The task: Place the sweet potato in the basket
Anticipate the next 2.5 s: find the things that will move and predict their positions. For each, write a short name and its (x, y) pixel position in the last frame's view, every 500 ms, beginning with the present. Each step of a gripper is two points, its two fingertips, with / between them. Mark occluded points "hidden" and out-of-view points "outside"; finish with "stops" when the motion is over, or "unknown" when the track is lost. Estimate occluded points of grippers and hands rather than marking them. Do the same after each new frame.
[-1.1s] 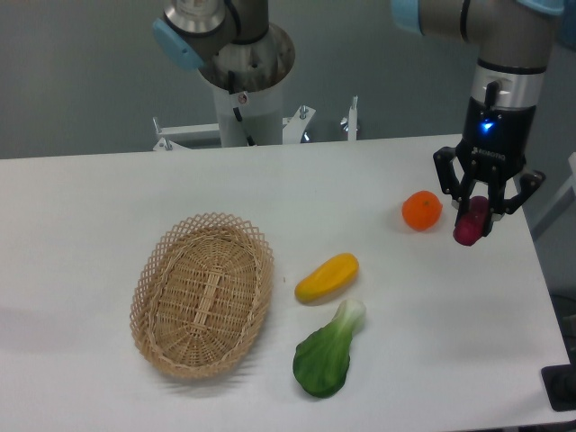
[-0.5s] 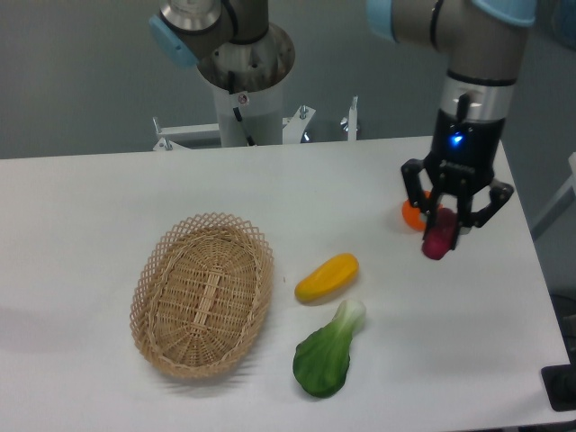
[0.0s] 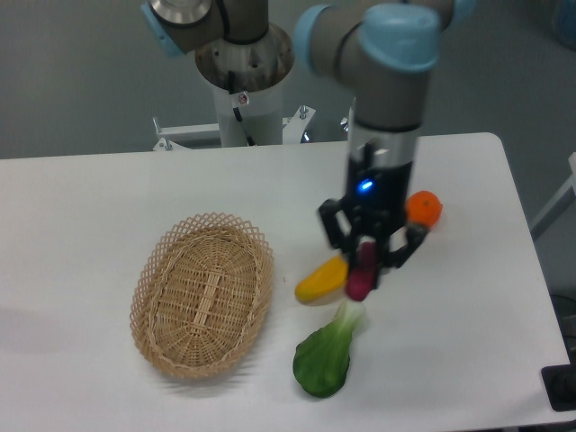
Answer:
purple sweet potato: (363, 271) (240, 309) (207, 305) (197, 295) (203, 303) (203, 303)
gripper: (372, 282)/(360, 278) (249, 313)/(238, 309) (205, 314)/(197, 310) (203, 311)/(193, 305) (213, 318)/(176, 294) (301, 315)/(249, 303)

